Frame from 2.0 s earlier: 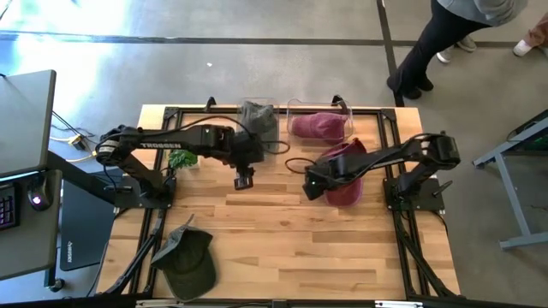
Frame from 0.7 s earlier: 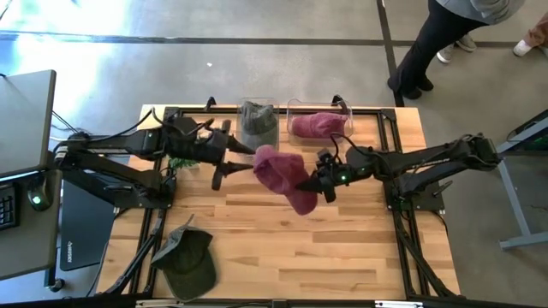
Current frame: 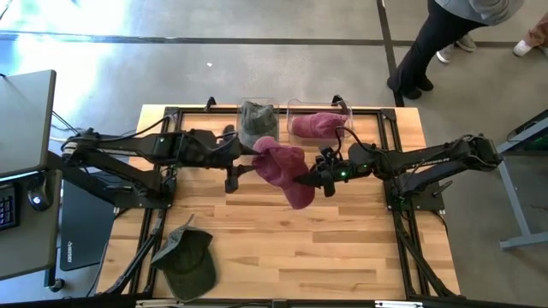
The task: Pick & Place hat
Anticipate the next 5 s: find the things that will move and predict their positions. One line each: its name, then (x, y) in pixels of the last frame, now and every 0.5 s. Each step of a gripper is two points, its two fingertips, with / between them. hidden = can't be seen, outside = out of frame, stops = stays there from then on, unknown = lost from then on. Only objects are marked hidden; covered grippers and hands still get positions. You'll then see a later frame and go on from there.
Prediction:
maroon cap: (284, 171) (285, 171) (287, 182) (281, 194) (279, 177) (283, 176) (292, 209) (296, 222) (293, 221) (298, 217) (307, 212)
robot's left gripper: (260, 155)/(261, 167) (264, 149)/(268, 163) (272, 158)/(273, 164) (258, 194)/(258, 194) (264, 186)/(263, 186) (282, 180)/(282, 181) (290, 231)/(288, 238) (268, 237)/(272, 244) (266, 244)/(271, 245) (279, 230)/(283, 229) (285, 221)/(285, 221)
robot's right gripper: (294, 180)/(294, 180) (294, 179)/(294, 179) (296, 188)/(296, 188) (303, 203)/(302, 201) (315, 208)/(317, 202) (318, 216)/(319, 210) (329, 228)/(329, 221) (315, 233)/(315, 228) (293, 235)/(293, 234) (295, 229)/(295, 229) (303, 223)/(303, 223)

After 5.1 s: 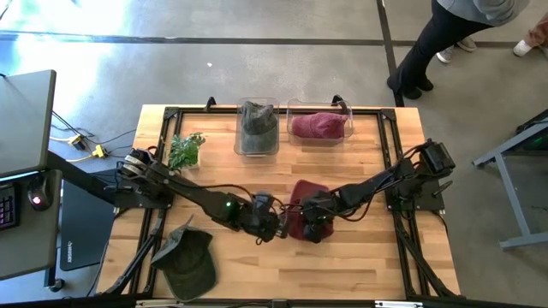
maroon cap: (309, 210) (310, 210) (312, 210) (315, 211) (311, 211) (307, 210) (304, 210) (302, 209) (298, 208) (296, 202) (289, 201)
robot's left gripper: (280, 220)/(281, 220) (277, 221)/(287, 224) (288, 218)/(295, 221) (297, 218)/(297, 218) (295, 215)/(295, 215) (287, 212)/(287, 212) (287, 212)/(287, 212) (290, 214)/(290, 214) (281, 211)/(281, 211) (285, 206)/(286, 206) (258, 204)/(267, 210)
robot's right gripper: (303, 222)/(303, 222) (303, 219)/(303, 219) (308, 222)/(308, 222) (300, 218)/(300, 218) (300, 214)/(300, 214) (303, 213)/(303, 213) (295, 219)/(295, 219) (286, 216)/(286, 216) (298, 225)/(298, 225) (308, 219)/(308, 219) (309, 223)/(308, 217)

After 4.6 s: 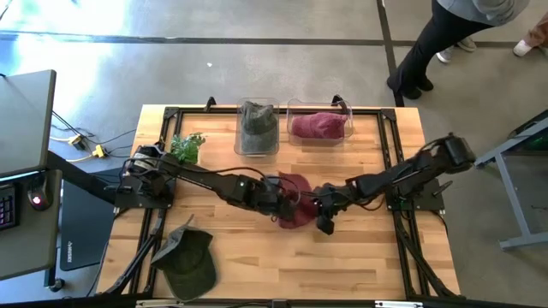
maroon cap: (296, 201) (288, 201) (284, 199) (287, 194) (290, 189) (297, 173) (310, 138) (324, 104) (315, 116) (317, 120) (319, 122)
robot's left gripper: (281, 205)/(284, 206) (253, 204)/(262, 211) (230, 229)/(237, 239) (218, 216)/(224, 227) (217, 201)/(221, 212) (221, 199)/(224, 212) (237, 182)/(241, 194) (253, 138)/(259, 148) (266, 125)/(272, 133) (286, 115)/(292, 123) (296, 113)/(301, 120)
robot's right gripper: (310, 217)/(310, 217) (308, 228)/(305, 219) (288, 232)/(284, 220) (287, 224)/(287, 222) (281, 205)/(282, 204) (290, 155)/(291, 155) (307, 100)/(308, 100) (315, 87)/(316, 87) (315, 105)/(316, 105) (324, 126)/(325, 125) (328, 126)/(331, 126)

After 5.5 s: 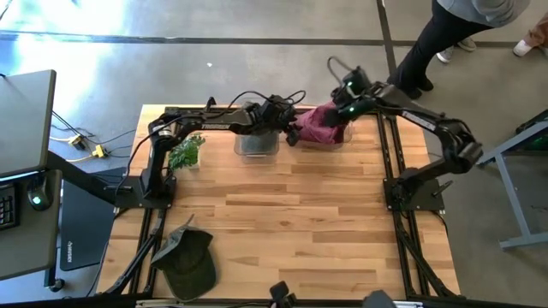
robot's left gripper: (297, 120)/(303, 127) (300, 117)/(305, 124) (294, 124)/(299, 134) (281, 121)/(288, 131) (273, 122)/(280, 131) (258, 129)/(265, 139) (240, 151)/(245, 162) (199, 202)/(204, 213) (176, 222)/(187, 234) (185, 234)/(193, 243) (185, 245)/(192, 254)
robot's right gripper: (319, 123)/(322, 122) (334, 127)/(335, 127) (326, 100)/(326, 100) (331, 117)/(331, 117) (332, 109)/(332, 109) (336, 131)/(336, 131) (334, 120)/(334, 120) (323, 125)/(324, 125) (309, 154)/(309, 154) (306, 171)/(306, 170) (306, 173)/(306, 173)

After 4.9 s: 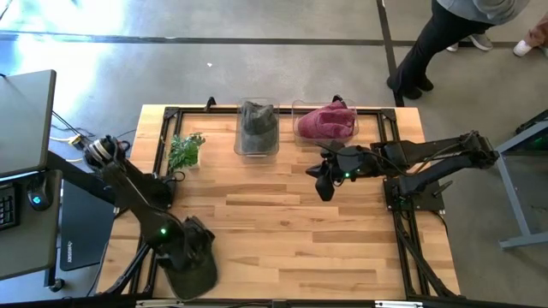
dark green cap: (188, 263) (188, 263) (188, 264) (201, 265) (238, 246) (268, 220) (271, 229) (271, 229) (272, 228) (276, 228) (281, 228)
robot's left gripper: (184, 242)/(191, 252) (182, 257)/(191, 265) (181, 259)/(186, 270) (175, 252)/(176, 254) (242, 222)/(242, 222) (275, 197)/(275, 197) (283, 196)/(284, 201) (240, 224)/(243, 235) (240, 231)/(247, 239) (240, 226)/(246, 233) (251, 226)/(256, 233)
robot's right gripper: (306, 172)/(306, 172) (310, 177)/(310, 177) (310, 178)/(310, 178) (310, 178)/(310, 178) (321, 175)/(321, 175) (336, 182)/(337, 180) (343, 187)/(345, 182) (339, 185)/(343, 177) (335, 187)/(338, 179) (332, 189)/(335, 182) (330, 189)/(332, 182)

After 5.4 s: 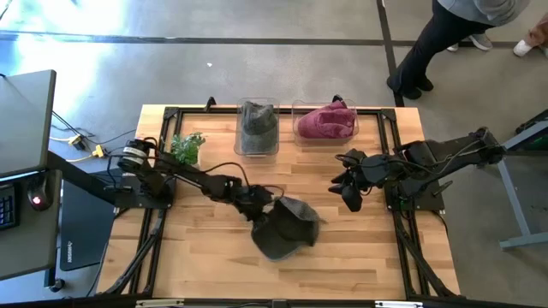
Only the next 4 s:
dark green cap: (285, 228) (301, 200) (304, 191) (305, 196) (302, 208) (300, 217) (299, 219) (298, 223) (297, 225)
robot's left gripper: (268, 226)/(269, 227) (281, 203)/(281, 203) (287, 195)/(287, 195) (286, 199)/(286, 199) (285, 214)/(285, 214) (282, 219)/(282, 219) (280, 222)/(280, 222) stops
robot's right gripper: (329, 190)/(331, 183) (333, 180)/(332, 174) (312, 187)/(312, 186) (308, 179)/(308, 179) (298, 168)/(298, 168) (311, 195)/(311, 193) (315, 204)/(314, 200) (340, 206)/(327, 197) (331, 214)/(320, 209)

